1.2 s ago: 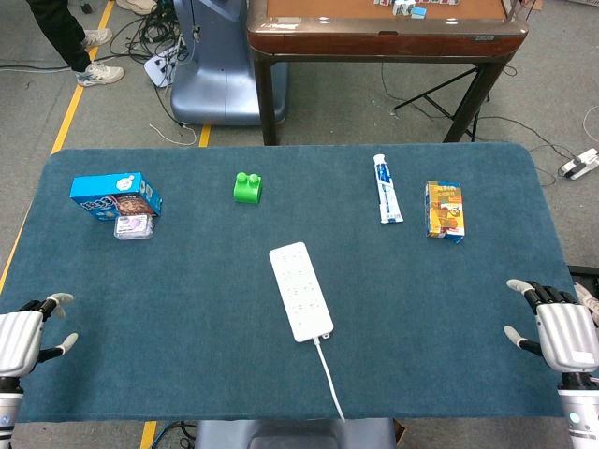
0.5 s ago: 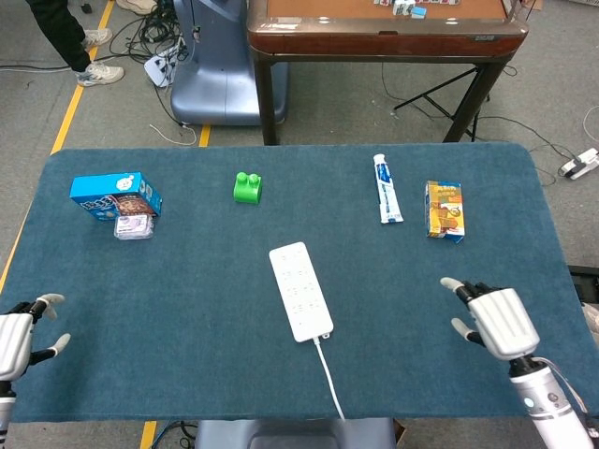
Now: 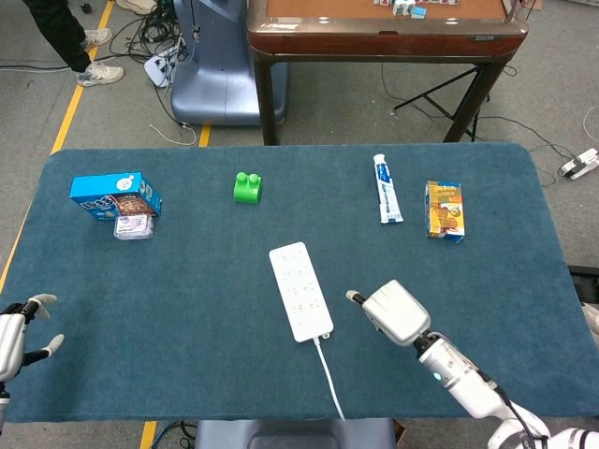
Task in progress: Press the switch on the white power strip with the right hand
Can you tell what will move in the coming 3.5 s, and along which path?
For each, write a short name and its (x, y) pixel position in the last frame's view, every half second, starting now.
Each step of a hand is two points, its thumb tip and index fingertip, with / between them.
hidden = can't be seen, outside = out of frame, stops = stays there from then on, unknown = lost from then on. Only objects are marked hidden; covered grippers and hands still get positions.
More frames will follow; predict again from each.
left robot hand: (63, 336)/(56, 298) (53, 333)/(45, 296) (47, 331)/(38, 294) (44, 330)/(34, 294) (43, 330)/(33, 294) (44, 330)/(34, 294) (52, 331)/(43, 294) (61, 332)/(53, 296)
right robot hand: (376, 324)/(348, 295) (350, 329)/(325, 309) (334, 333)/(312, 318) (331, 333)/(308, 319) (329, 333)/(307, 318) (346, 329)/(322, 309) (409, 320)/(388, 292) (466, 313)/(454, 286)

